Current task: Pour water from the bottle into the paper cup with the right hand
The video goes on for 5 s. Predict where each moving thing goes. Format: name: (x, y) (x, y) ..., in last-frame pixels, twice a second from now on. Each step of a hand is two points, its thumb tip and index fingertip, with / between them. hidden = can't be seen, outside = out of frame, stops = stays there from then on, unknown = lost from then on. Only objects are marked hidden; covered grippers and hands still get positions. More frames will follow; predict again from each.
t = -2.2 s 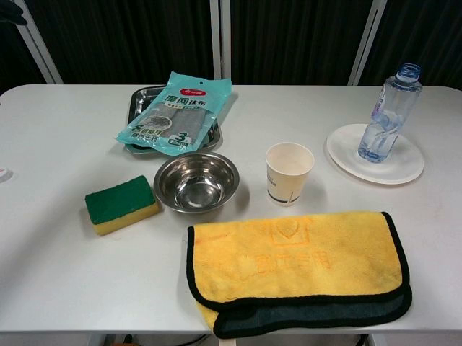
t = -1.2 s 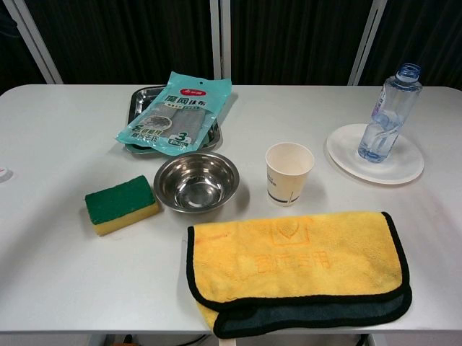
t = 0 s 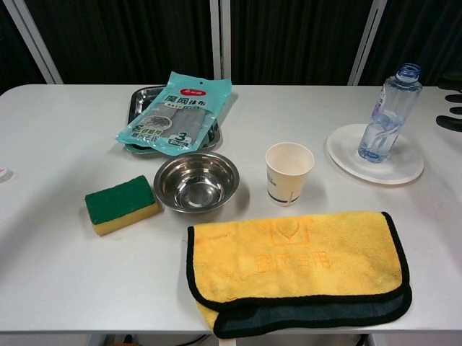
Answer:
clear plastic water bottle: (390, 115) (390, 115) (390, 115) (390, 114) (392, 109) (395, 100) (408, 73) (397, 94) (371, 121) (349, 123) (342, 120)
right robot hand: (438, 120)/(442, 76) (405, 118)/(411, 82) (390, 114)/(390, 88) (387, 112)/(380, 91) (389, 107)/(381, 88) (393, 97)/(385, 81) (406, 74)/(397, 58) (391, 100)/(382, 73) (365, 131)/(353, 95) (346, 136)/(331, 99) (339, 138)/(319, 103)

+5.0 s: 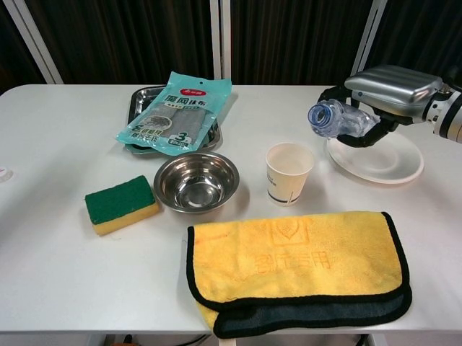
clear plastic water bottle: (342, 120) (340, 124) (335, 125) (330, 125) (328, 124) (324, 123) (321, 120) (321, 118) (322, 115) (330, 97) (358, 83)
right robot hand: (339, 138)/(319, 103) (338, 141)/(315, 108) (336, 141)/(309, 110) (335, 140)/(306, 111) (334, 137)/(303, 110) (332, 134)/(300, 109) (330, 131)/(297, 108) (330, 130)/(297, 105) (329, 128)/(298, 102) (329, 111)/(310, 75) (352, 88)/(343, 57)

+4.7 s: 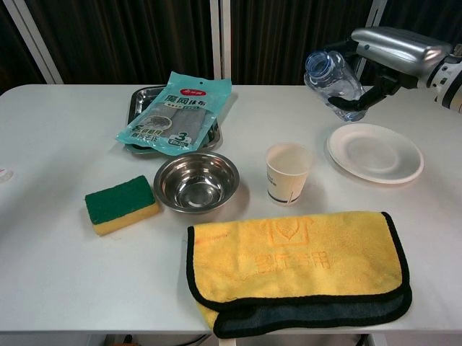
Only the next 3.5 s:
clear plastic water bottle: (335, 86) (373, 81) (414, 87) (398, 104) (388, 114) stops
right robot hand: (330, 99)/(318, 58) (366, 80)/(359, 56) (407, 86)/(401, 63) (395, 102)/(388, 81) (384, 111)/(375, 94) (385, 119)/(378, 93) (397, 127)/(396, 80) (437, 135)/(435, 71)

